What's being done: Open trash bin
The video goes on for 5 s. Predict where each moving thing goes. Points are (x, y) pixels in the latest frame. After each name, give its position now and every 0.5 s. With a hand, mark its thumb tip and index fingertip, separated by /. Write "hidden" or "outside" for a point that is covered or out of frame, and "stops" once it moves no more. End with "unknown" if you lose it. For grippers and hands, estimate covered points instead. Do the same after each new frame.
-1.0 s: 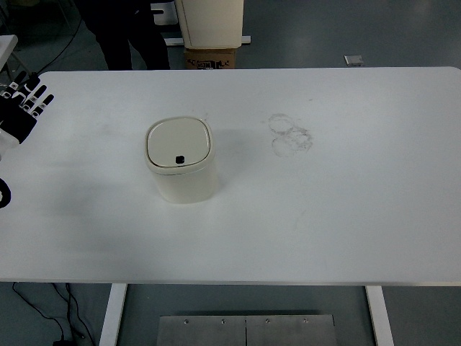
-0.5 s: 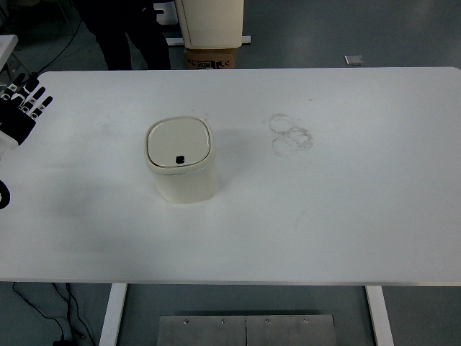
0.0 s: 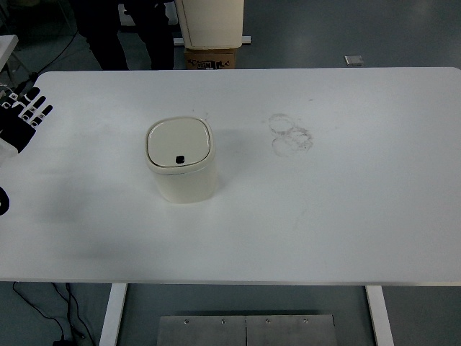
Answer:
black and white robot hand: (38, 89)/(27, 82) (26, 80)/(12, 75) (36, 63)/(19, 50) (85, 67)/(77, 26) (125, 138)/(147, 88) (135, 173)/(171, 125) (154, 184)/(193, 138) (158, 191)/(196, 147) (161, 187)/(198, 143) (163, 182)/(200, 137) (174, 188)/(210, 144)

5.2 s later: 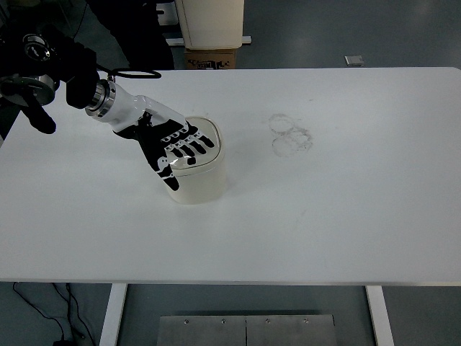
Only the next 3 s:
small cream trash bin with hinged lid: (191, 160) (189, 154) (188, 147) stops
black and white robot hand: (177, 190)/(214, 146) (170, 149)/(206, 103) (124, 79)/(144, 36) (56, 54)/(55, 20) (21, 67)/(13, 46) (6, 88)/(2, 77) (17, 99)/(9, 88)

